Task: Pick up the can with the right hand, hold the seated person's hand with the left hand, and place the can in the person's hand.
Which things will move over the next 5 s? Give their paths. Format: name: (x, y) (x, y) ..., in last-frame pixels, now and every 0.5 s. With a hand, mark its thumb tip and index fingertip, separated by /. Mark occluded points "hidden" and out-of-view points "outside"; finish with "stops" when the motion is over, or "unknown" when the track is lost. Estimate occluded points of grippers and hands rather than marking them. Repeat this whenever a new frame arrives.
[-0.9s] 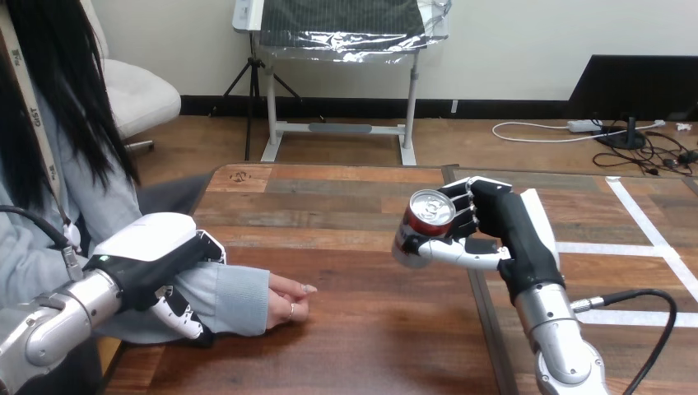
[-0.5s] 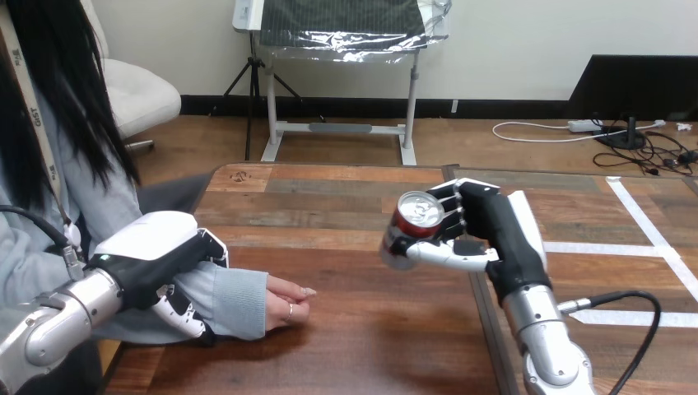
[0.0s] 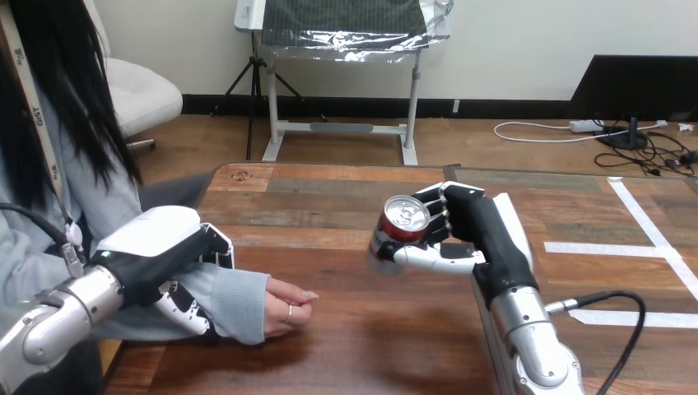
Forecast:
red and white drink can: (397, 234) (387, 236) (381, 242) (377, 248) (376, 247) (369, 247) (359, 248) (355, 246) (355, 242) (356, 235) (358, 229)
left robot hand: (213, 336)/(230, 276) (222, 325)/(242, 264) (232, 313)/(254, 251) (240, 308)/(261, 243) (245, 304)/(265, 238) (252, 300)/(272, 233) (261, 298)/(278, 233) (265, 298)/(282, 231) (267, 297)/(285, 229) (271, 295)/(292, 224) (276, 292)/(300, 218)
right robot hand: (380, 252)/(400, 208) (371, 253)/(389, 211) (364, 260)/(384, 216) (361, 265)/(380, 222) (358, 265)/(378, 221) (350, 267)/(372, 218) (338, 270)/(362, 219) (333, 269)/(358, 217) (333, 267)/(358, 211) (335, 263)/(361, 203) (337, 260)/(363, 196)
human hand: (317, 296)/(310, 309) (328, 279)/(321, 294) (339, 268)/(336, 282) (342, 240)/(366, 299) (341, 218)/(379, 303) (346, 214)/(386, 291) (347, 220)/(380, 283) (346, 221)/(377, 277) (345, 218)/(377, 273) (347, 213)/(381, 263) (348, 208)/(386, 253)

